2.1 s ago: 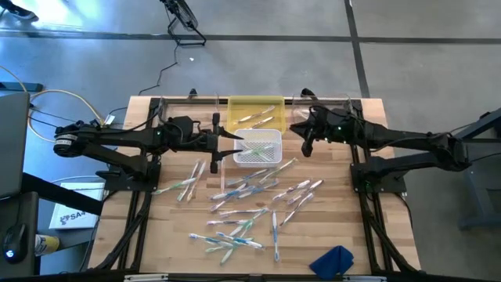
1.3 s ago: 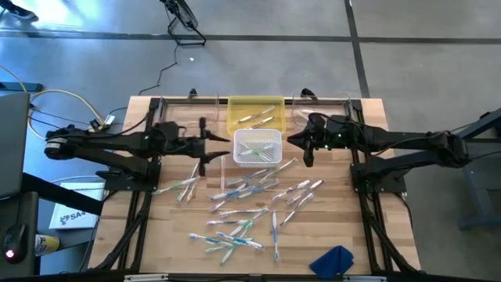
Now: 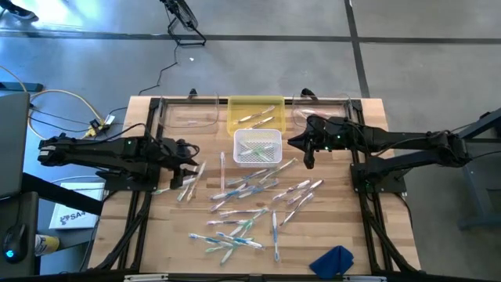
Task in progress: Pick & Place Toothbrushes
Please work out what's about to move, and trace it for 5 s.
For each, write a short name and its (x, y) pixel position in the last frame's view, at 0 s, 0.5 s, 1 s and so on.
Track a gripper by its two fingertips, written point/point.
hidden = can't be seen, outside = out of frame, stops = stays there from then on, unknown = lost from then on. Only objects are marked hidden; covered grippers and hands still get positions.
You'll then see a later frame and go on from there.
green wrapped toothbrush: (174, 186) (174, 186) (174, 186) (174, 186) (174, 186) (174, 186) (174, 186) (174, 187) (182, 182) (198, 166) (221, 150)
robot's left gripper: (197, 165)/(197, 173) (194, 168)/(194, 176) (180, 174)/(180, 182) (178, 176)/(178, 183) (180, 178)/(180, 185) (181, 180)/(182, 186) (181, 180)/(182, 187) (183, 183)/(183, 184) (189, 180)/(189, 181) (203, 167)/(203, 168) (225, 146)/(225, 147)

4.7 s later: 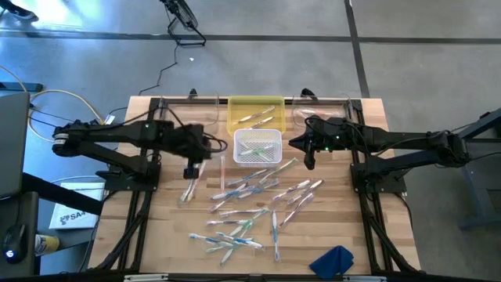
green wrapped toothbrush: (207, 157) (231, 145) (244, 134) (256, 132) (256, 138) (257, 143) (258, 145) (258, 150) stops
robot's left gripper: (212, 155)/(212, 156) (233, 144)/(233, 145) (248, 131)/(248, 132) (260, 129)/(260, 130) (261, 135)/(261, 136) (261, 142)/(261, 143) (261, 140)/(261, 144) (266, 135)/(266, 141) (264, 136)/(263, 142) (266, 134)/(265, 140) (270, 130)/(269, 137)
robot's right gripper: (289, 143)/(289, 142) (289, 143)/(289, 142) (290, 147)/(290, 145) (292, 158)/(292, 156) stops

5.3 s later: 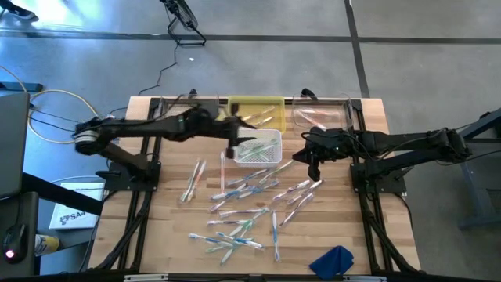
robot's left gripper: (256, 129)/(255, 138) (223, 135)/(222, 144) (209, 146)/(208, 154) (211, 148)/(210, 157) (211, 149)/(210, 157) (211, 151)/(210, 159) (211, 152)/(210, 161) (211, 150)/(210, 158) stops
robot's right gripper: (293, 158)/(293, 156) (292, 157)/(292, 156) (292, 156)/(292, 154) (292, 156)/(292, 155) (292, 157)/(292, 156) (292, 157)/(292, 156) (292, 157)/(292, 156) (292, 155)/(292, 153) (292, 147)/(292, 146) (293, 172)/(293, 171) (294, 182)/(294, 178)

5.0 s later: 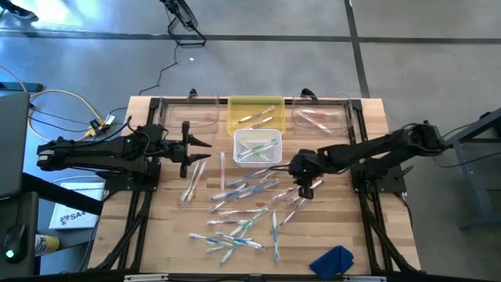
gray wrapped toothbrush: (291, 190) (291, 190) (291, 190) (291, 188) (291, 186) (285, 172) (279, 157) (272, 143) (268, 130) (263, 117) (260, 108)
robot's right gripper: (294, 182)/(294, 178) (297, 189)/(297, 183) (299, 188)/(299, 182) (299, 186)/(299, 183) (299, 186)/(299, 185) (287, 175)/(287, 175) (277, 158)/(277, 157) (273, 145)/(274, 144) (264, 125)/(264, 124) (265, 114)/(265, 114) (266, 112)/(266, 112)

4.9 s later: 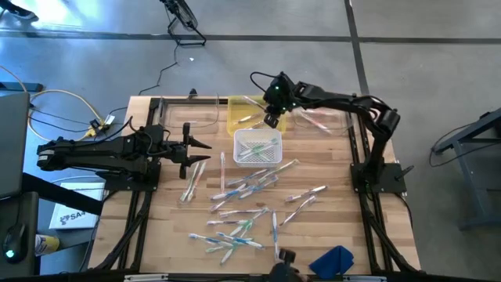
gray wrapped toothbrush: (260, 107) (260, 111) (259, 116) stops
robot's right gripper: (266, 111)/(266, 111) (267, 116)/(267, 115) (268, 117)/(270, 114) (266, 114)/(267, 111) (274, 135)/(274, 135) (282, 151)/(282, 151) (287, 169)/(287, 169) (297, 184)/(297, 184) (307, 184)/(307, 183) (304, 193)/(305, 187) (306, 195)/(306, 188)

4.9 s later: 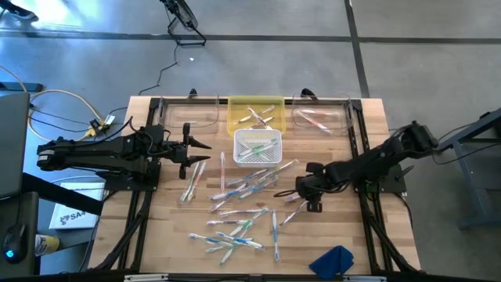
gray wrapped toothbrush: (306, 193) (306, 193) (305, 193) (303, 191) (294, 183) (287, 173) (283, 164) (276, 143) (268, 132) (254, 114) (258, 107)
robot's right gripper: (306, 195)/(306, 188) (306, 196)/(306, 189) (306, 193)/(306, 192) (305, 191)/(305, 190) (297, 182)/(297, 182) (289, 171)/(289, 171) (283, 165)/(283, 164) (274, 142)/(274, 142) (267, 131)/(267, 131) (255, 114)/(255, 114) (256, 107)/(256, 107)

